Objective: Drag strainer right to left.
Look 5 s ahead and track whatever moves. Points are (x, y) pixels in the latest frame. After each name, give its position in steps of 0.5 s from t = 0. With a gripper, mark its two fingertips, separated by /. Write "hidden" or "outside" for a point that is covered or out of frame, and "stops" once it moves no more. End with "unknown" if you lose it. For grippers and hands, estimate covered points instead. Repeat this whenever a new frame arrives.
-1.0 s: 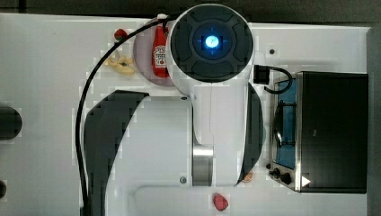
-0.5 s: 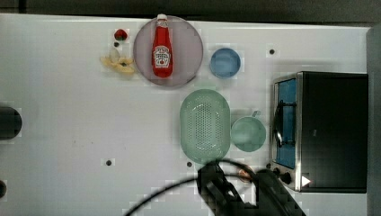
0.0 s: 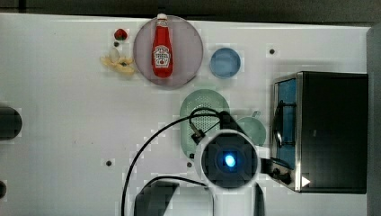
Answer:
green oval strainer: (205, 126) (205, 126) (205, 126) (205, 126) (203, 127) (188, 128) (174, 129) (155, 134) (142, 132) (125, 132) (107, 133)
gripper: (224, 173)/(202, 144) (212, 154)/(201, 125) (206, 139)/(202, 114) (200, 143)/(197, 119) (189, 137)/(186, 113) (180, 143)/(178, 119) (156, 142)/(155, 118) (137, 150)/(135, 126) (123, 143)/(122, 118) (102, 135)/(103, 110) (83, 143)/(85, 119)

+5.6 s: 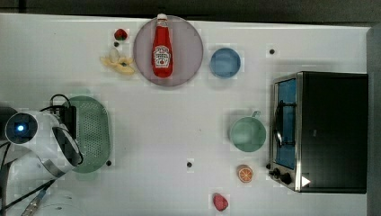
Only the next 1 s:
gripper: (66, 142)/(67, 118) (79, 158)/(79, 132) (91, 147)/(79, 110)

